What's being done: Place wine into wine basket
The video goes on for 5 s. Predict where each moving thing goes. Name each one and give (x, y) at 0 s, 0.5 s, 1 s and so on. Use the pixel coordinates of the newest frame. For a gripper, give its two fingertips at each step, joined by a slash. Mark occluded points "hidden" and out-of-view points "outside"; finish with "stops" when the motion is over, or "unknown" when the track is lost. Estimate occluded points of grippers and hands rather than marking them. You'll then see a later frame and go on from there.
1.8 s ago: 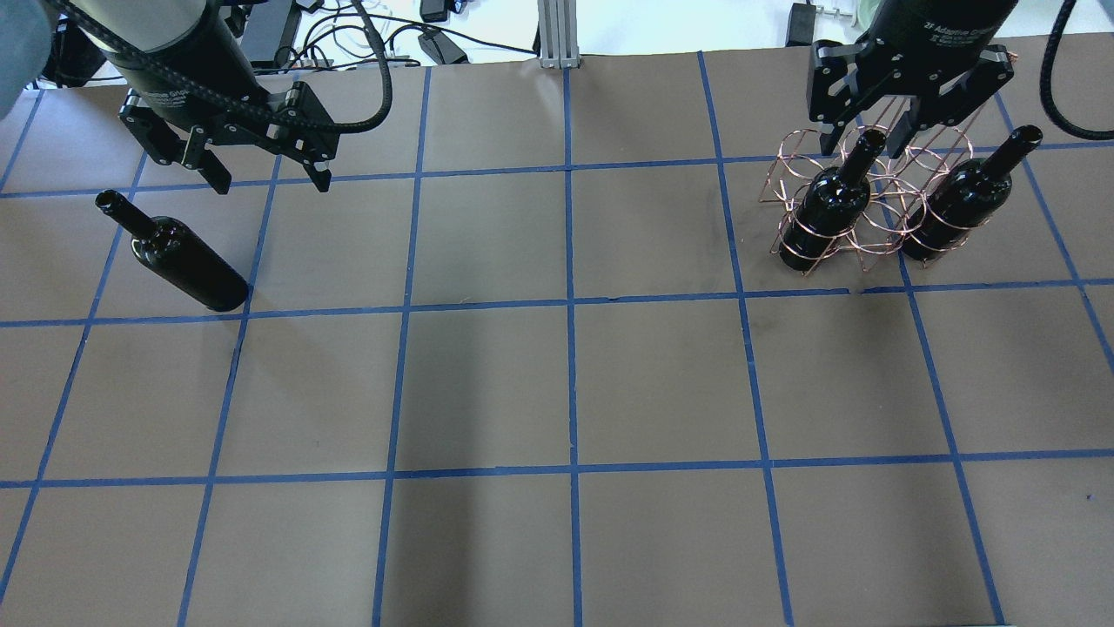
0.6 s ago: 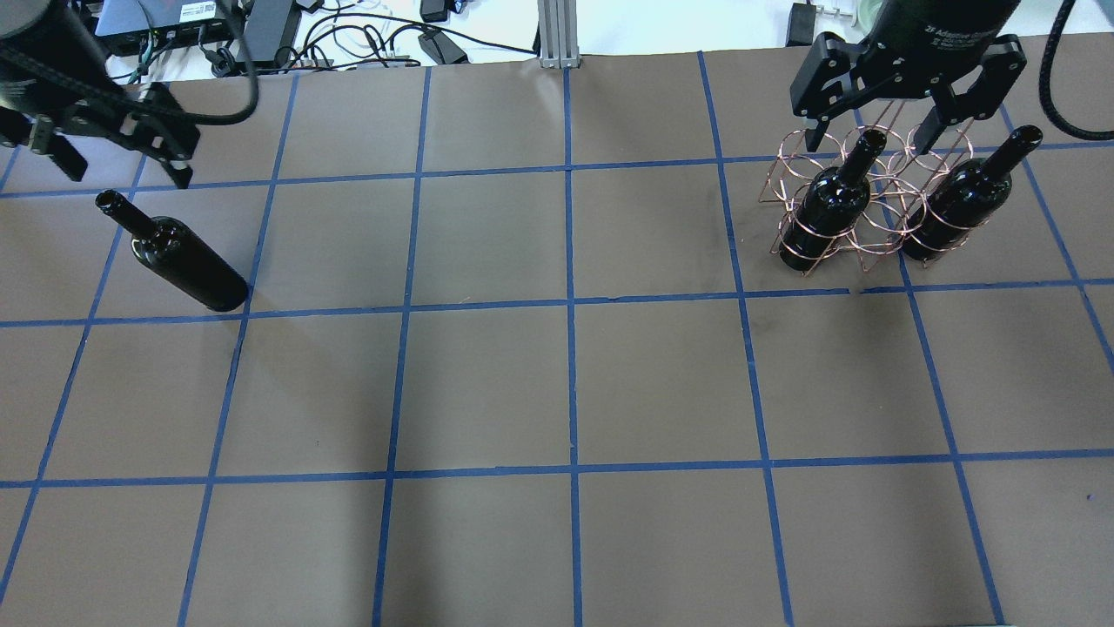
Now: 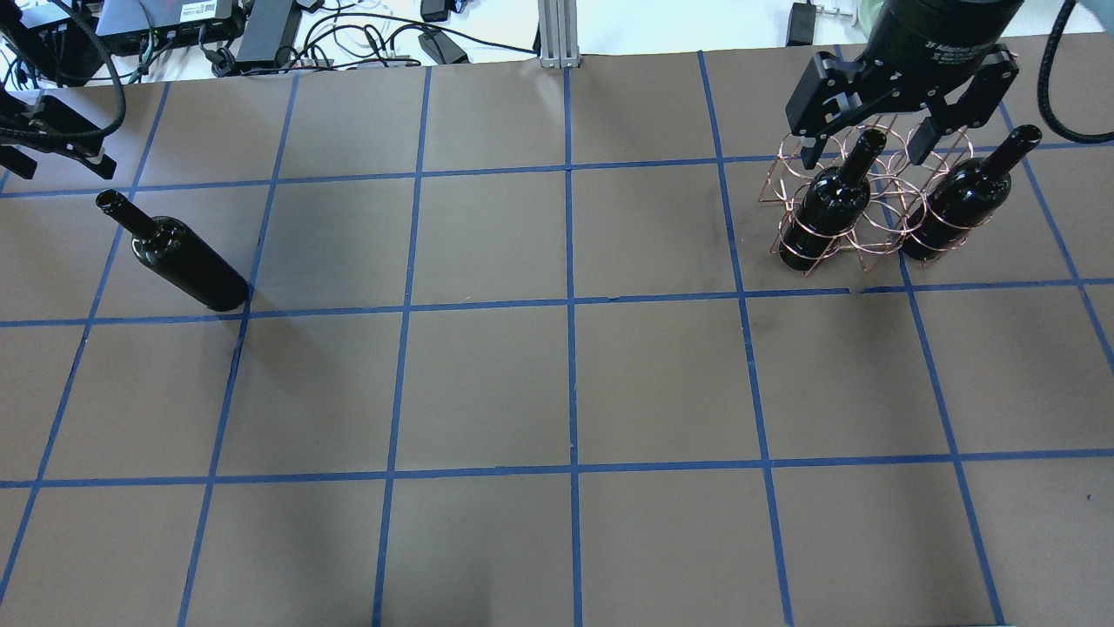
dark wine bottle: (183, 260) (183, 260) (183, 260) (183, 260) (183, 260) (180, 260) (192, 256) (291, 252) (386, 283) (465, 327) (525, 366)
robot's left gripper: (33, 171)/(107, 171) (86, 187)/(151, 187) (97, 196)/(160, 195) (102, 205)/(154, 204) (116, 210)/(148, 210) (118, 214)/(140, 214) (124, 207)/(148, 205) (232, 198)/(259, 194) (373, 244)/(401, 238) (470, 281)/(498, 274) (500, 327)/(528, 318)

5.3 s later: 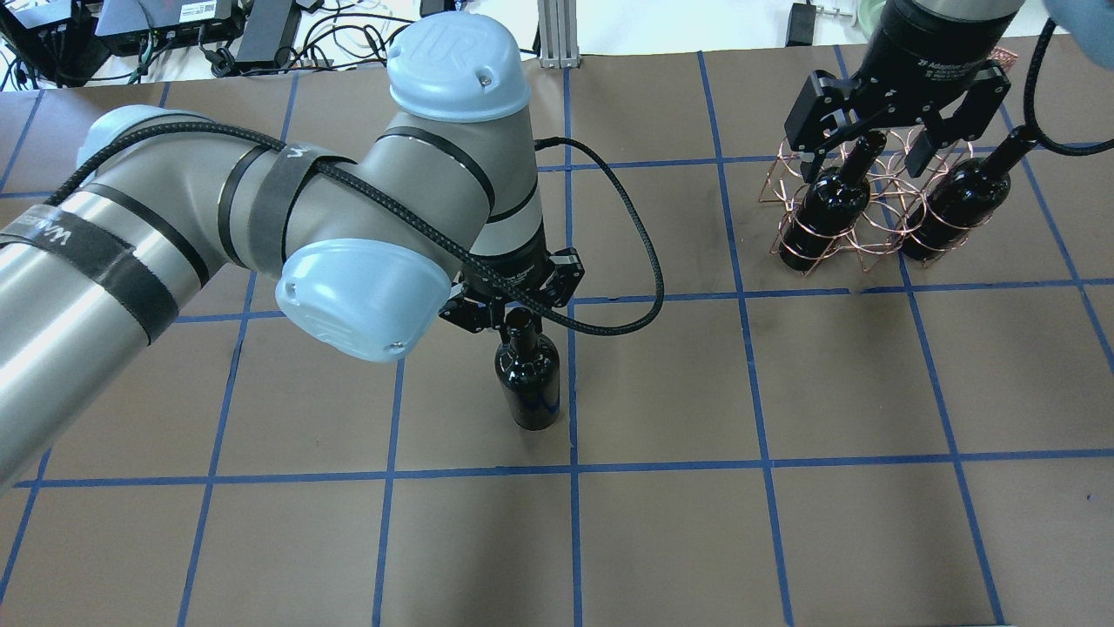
dark wine bottle: (529, 374) (533, 379) (538, 385) (537, 389) (537, 394) stops
robot's left gripper: (505, 334)/(533, 326) (512, 340)/(540, 332) (515, 349)/(543, 341) (515, 358)/(543, 350) (518, 356)/(546, 348) (514, 356)/(545, 347) (497, 341)/(551, 327) (405, 240)/(485, 227) (243, 181)/(333, 176) (144, 170)/(236, 163) (84, 188)/(174, 182)
robot's right gripper: (809, 176)/(907, 170) (808, 178)/(906, 172) (811, 178)/(909, 171) (815, 178)/(914, 170) (816, 179)/(914, 171) (816, 178)/(915, 170) (815, 179)/(913, 171) (811, 181)/(909, 174) (725, 183)/(822, 177) (577, 226)/(675, 214) (500, 298)/(594, 287)

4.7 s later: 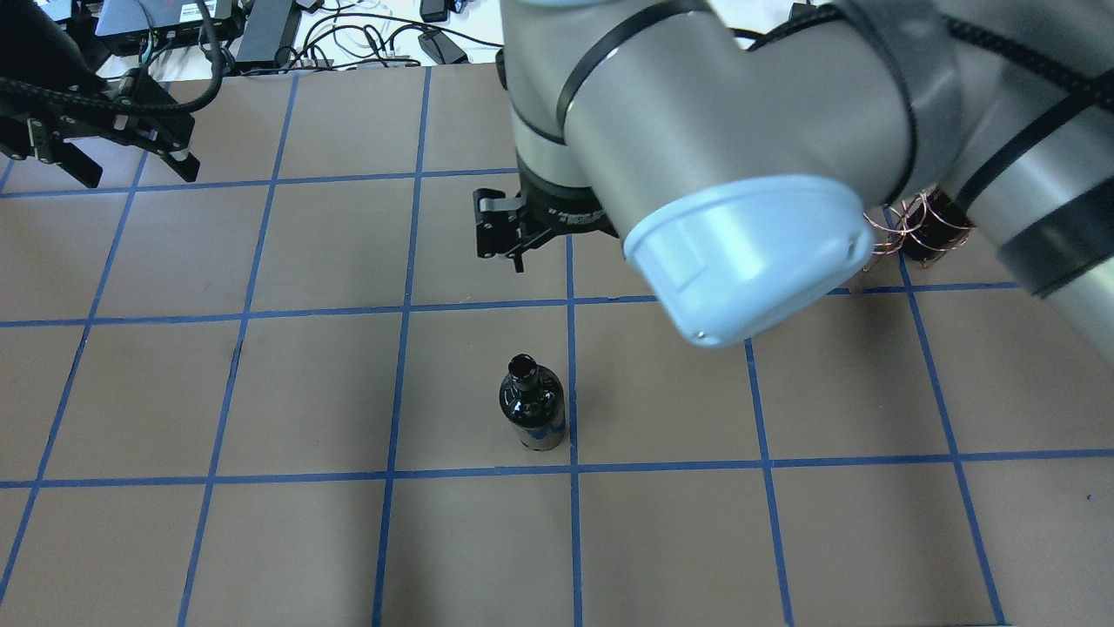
dark wine bottle: (534, 401) (534, 401) (534, 401) (534, 401) (534, 401) (534, 401) (534, 401) (534, 396) (533, 382) (561, 346) (617, 302)
robot's left gripper: (105, 179)/(195, 173) (81, 193)/(170, 187) (81, 201)/(171, 194) (80, 209)/(172, 203) stops
robot's right gripper: (528, 261)/(625, 250) (488, 327)/(581, 316) (492, 361)/(576, 349) (493, 372)/(574, 360) (499, 376)/(569, 365) (502, 380)/(564, 370) (517, 381)/(547, 376) (512, 380)/(540, 375) (508, 369)/(536, 363) (550, 319)/(577, 312) (607, 274)/(632, 266)

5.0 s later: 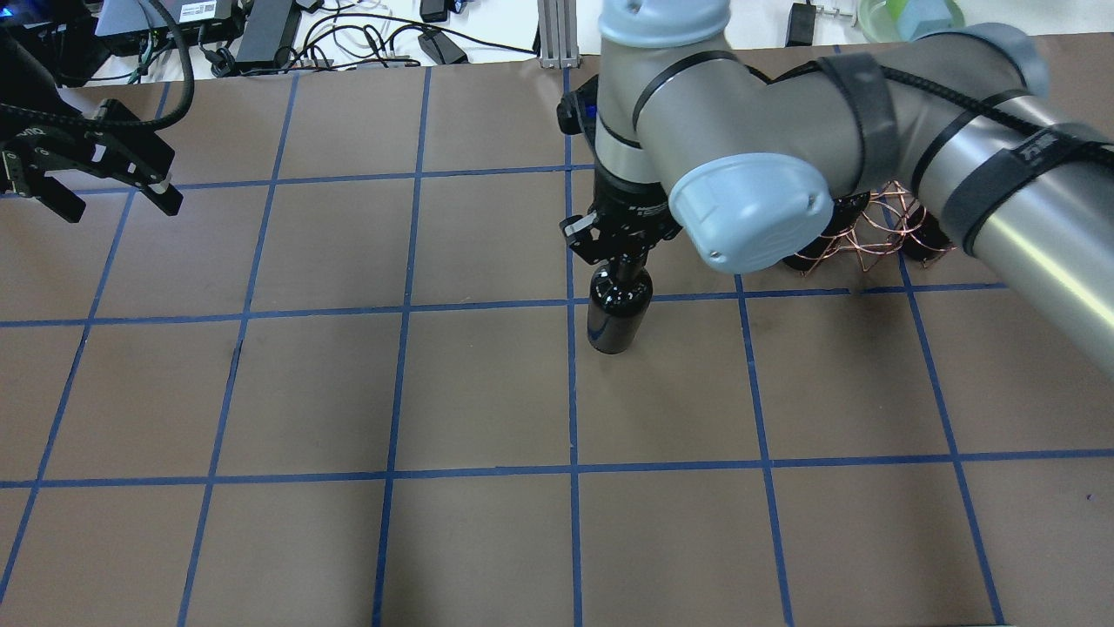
dark wine bottle: (620, 300) (727, 281) (820, 276) (934, 238) (976, 216) (966, 173) (953, 157) (938, 150) (930, 147) (930, 153) (906, 186)
robot's left gripper: (84, 215)/(175, 208) (107, 214)/(199, 205) (197, 194)/(293, 182) (255, 185)/(351, 176) (264, 179)/(359, 171) (269, 177)/(363, 170) (269, 178)/(362, 172) (270, 180)/(363, 175) (272, 186)/(365, 181) stops
robot's right gripper: (611, 272)/(636, 264) (724, 236)/(749, 226) (859, 221)/(885, 209) (983, 183)/(1009, 169) (1018, 141)/(1046, 126) (999, 107)/(1025, 93) (986, 90)/(1011, 77) (968, 85)/(992, 73) (962, 90)/(985, 78) (955, 95)/(978, 83) (966, 93)/(968, 92)

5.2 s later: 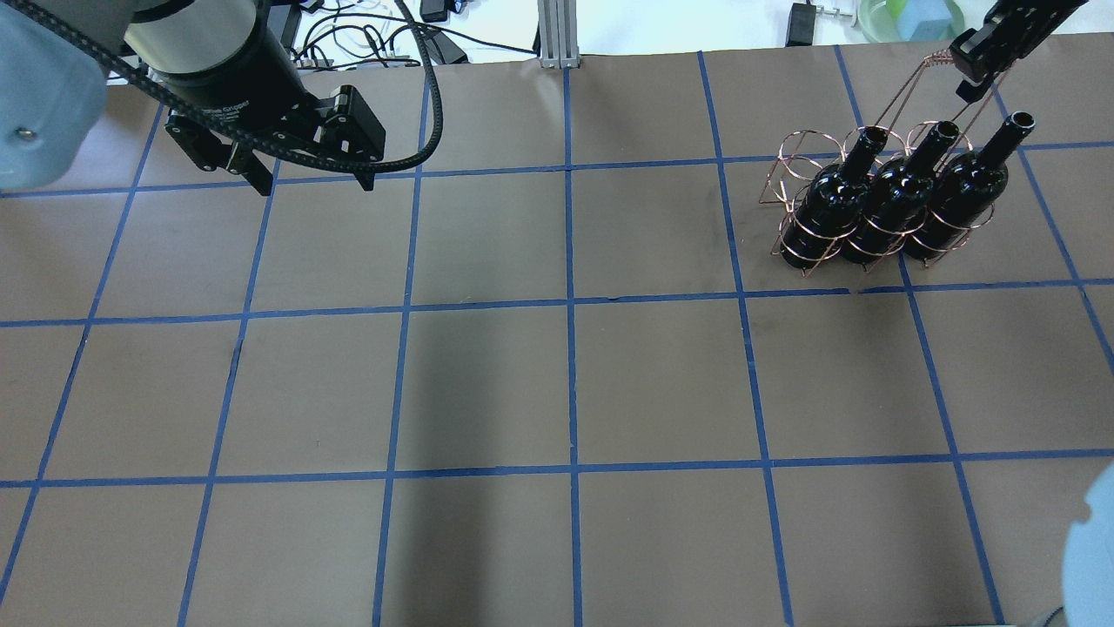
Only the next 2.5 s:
robot's right gripper: (971, 92)/(971, 92) (978, 92)/(980, 91) (936, 104)/(997, 90) (782, 122)/(880, 109) (738, 142)/(835, 133) (744, 138)/(842, 128)

